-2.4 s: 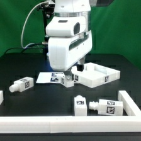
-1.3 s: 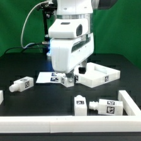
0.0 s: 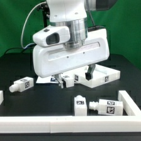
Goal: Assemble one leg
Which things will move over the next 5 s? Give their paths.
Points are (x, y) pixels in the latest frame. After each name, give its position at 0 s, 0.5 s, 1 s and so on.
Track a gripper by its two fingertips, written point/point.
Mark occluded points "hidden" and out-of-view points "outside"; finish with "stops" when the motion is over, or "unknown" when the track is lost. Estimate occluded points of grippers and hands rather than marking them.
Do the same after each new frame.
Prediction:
white table leg with tags: (80, 106) (80, 106) (80, 106) (80, 106) (75, 104) (58, 91) (52, 90) (38, 97) (31, 100) (35, 101) (38, 101)
gripper: (65, 87)/(87, 80) (72, 92)/(96, 89) (68, 98)/(92, 95) (67, 106)/(90, 103) (73, 106)/(83, 104) (54, 89)/(64, 88) (50, 88)/(60, 87) (35, 91)/(45, 90) (26, 99)/(36, 98) (36, 93)/(58, 90) (70, 91)/(89, 85)

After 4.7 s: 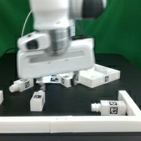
white table leg with tags: (110, 108) (110, 108) (110, 108) (110, 108) (110, 108) (110, 108) (81, 91) (67, 84) (57, 82) (47, 81) (51, 86)
gripper: (50, 90)/(73, 85) (66, 92)/(84, 85) (84, 97)/(95, 88) (99, 103)/(103, 92) (113, 115)/(113, 102) (110, 114)/(111, 105) (81, 95)/(84, 91) (64, 86)/(68, 83) (47, 82)/(52, 80) (44, 84)/(49, 81) (47, 88)/(53, 85)

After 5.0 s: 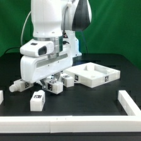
white square tabletop: (92, 74) (92, 74) (92, 74) (92, 74) (92, 74) (92, 74) (92, 74) (92, 74) (92, 74) (95, 69) (97, 61)
gripper: (47, 88)/(53, 85) (45, 89)/(51, 87) (44, 90)/(53, 85) (61, 71)/(74, 66) (69, 71)/(82, 66) (75, 74)/(86, 70) (79, 80)/(90, 76) (80, 81)/(91, 77) (84, 80)/(88, 78) (86, 75)/(87, 75) (78, 62)/(79, 61)

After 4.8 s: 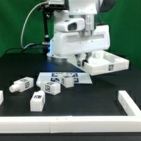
white square tabletop: (98, 62) (95, 58) (96, 62) (96, 66) (94, 73) (92, 80) (93, 94) (96, 101) (98, 104) stops
gripper: (82, 65)/(84, 65) (77, 61)/(79, 61) (75, 62)/(77, 62) (70, 66)/(71, 66) (59, 79)/(61, 78) (60, 86)/(62, 85) (62, 100)/(64, 99) (63, 108)/(65, 107) (66, 110)/(68, 110) stops

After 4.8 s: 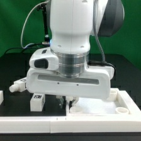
white table leg with tags: hidden hidden (66, 80) (66, 80) (66, 80) (66, 80) (66, 80) (66, 80) (66, 80) (70, 77) (77, 73)
gripper: (66, 108)/(68, 109) (62, 105)/(72, 105) (56, 82)/(80, 81) (61, 80)/(81, 76) (65, 71)/(84, 67) (65, 73)/(84, 71) (62, 73)/(80, 70) (61, 74)/(79, 72) (61, 77)/(78, 74) (60, 80)/(77, 78) (65, 80)/(72, 79)

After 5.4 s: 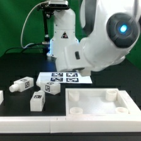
white table leg with tags: (83, 69) (94, 67) (105, 64) (114, 66) (114, 70) (116, 75) (128, 81) (125, 85) (125, 90) (124, 96) (125, 99)
gripper: (80, 68)/(89, 67) (86, 67)/(95, 66) (98, 63)/(108, 62) (107, 62)/(118, 61) (109, 64)/(120, 63) (107, 66)/(119, 66) (121, 74)/(132, 73) (117, 78)/(129, 77) (118, 83)/(129, 82) (118, 90)/(129, 89) (117, 92)/(128, 91)

